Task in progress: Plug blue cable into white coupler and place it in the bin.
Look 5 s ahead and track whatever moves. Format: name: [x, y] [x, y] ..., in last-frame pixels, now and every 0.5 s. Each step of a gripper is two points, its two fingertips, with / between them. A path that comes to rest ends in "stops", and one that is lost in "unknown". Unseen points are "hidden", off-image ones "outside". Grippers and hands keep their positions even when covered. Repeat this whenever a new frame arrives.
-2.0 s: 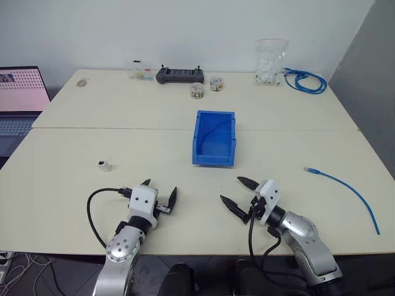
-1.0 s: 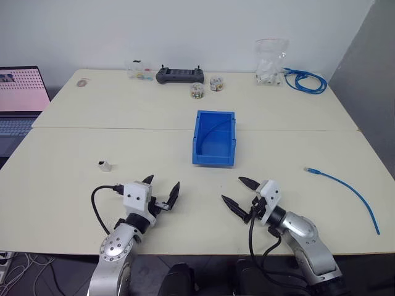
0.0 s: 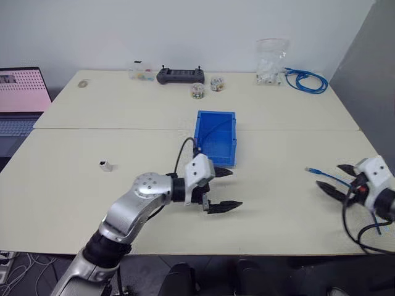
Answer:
short blue ethernet cable: [349, 188] [349, 188] [349, 187] [315, 191] [235, 199] [209, 197] [209, 197] [210, 197] [210, 197] [212, 196] [217, 195]
left gripper: [233, 173]/[243, 202] [243, 173]/[251, 203] [248, 174]/[255, 205] [211, 186]/[220, 213] [158, 204]/[168, 231] [148, 198]/[159, 224] [147, 186]/[158, 212] [158, 181]/[166, 208] [169, 183]/[171, 202] [175, 190]/[176, 200] [181, 194]/[183, 200]
right gripper: [337, 165]/[316, 181] [345, 175]/[331, 184] [346, 182]/[342, 186] [312, 185]/[309, 188] [231, 193]/[228, 196] [206, 191]/[205, 195] [211, 180]/[209, 199] [217, 181]/[213, 204] [219, 179]/[215, 202] [224, 180]/[220, 204] [231, 186]/[228, 212]

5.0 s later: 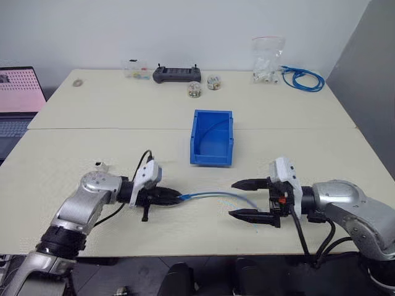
short blue ethernet cable: [217, 195] [267, 141] [275, 137] [275, 131] [275, 129] [272, 131] [266, 134] [264, 133] [264, 133] [263, 133] [263, 140]
white coupler: [101, 166] hidden hidden hidden [99, 167] [100, 167] [101, 166] [101, 166] [101, 166] [101, 166] [135, 184]
left gripper: [181, 194]/[183, 200] [207, 170]/[210, 175] [211, 170]/[212, 175] [214, 172]/[216, 177] [212, 165]/[217, 176] [169, 174]/[183, 185] [111, 174]/[139, 176] [88, 169]/[117, 170] [99, 162]/[120, 165] [102, 163]/[112, 166] [138, 182]/[145, 187]
right gripper: [231, 186]/[228, 212] [225, 179]/[218, 199] [216, 162]/[209, 176] [212, 166]/[210, 170] [212, 163]/[210, 168] [216, 159]/[214, 163] [215, 161]/[212, 166] [212, 161]/[210, 165] [212, 161]/[210, 165] [211, 162]/[209, 166] [216, 168]/[214, 173]

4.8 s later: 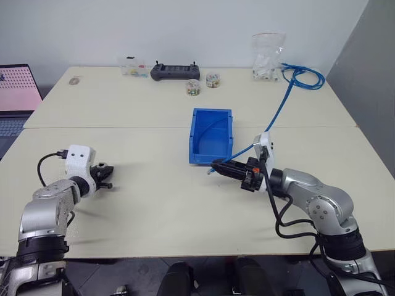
short blue ethernet cable: [264, 132] [262, 152] [229, 168] [219, 167] [213, 167] [208, 166] [208, 161] [224, 132] [232, 91] [212, 105] [192, 119]
white coupler: [102, 167] [183, 208] [196, 207] [197, 207] [198, 207] [198, 209] [198, 207] [201, 179] [207, 137] [211, 139] [214, 141]
left gripper: [104, 164]/[114, 167] [189, 208]/[191, 217] [201, 207]/[201, 217] [202, 207]/[203, 217] [203, 207]/[204, 216] [203, 207]/[204, 217] [199, 203]/[201, 216] [186, 185]/[193, 204] [172, 163]/[185, 186] [149, 150]/[167, 167] [126, 137]/[148, 149]
right gripper: [212, 161]/[210, 165] [221, 179]/[219, 184] [201, 191]/[201, 197] [198, 193]/[197, 199] [197, 195]/[195, 201] [195, 198]/[194, 204] [195, 195]/[194, 201] [201, 164]/[200, 169] [215, 123]/[213, 128] [243, 129]/[236, 142] [270, 136]/[259, 155]

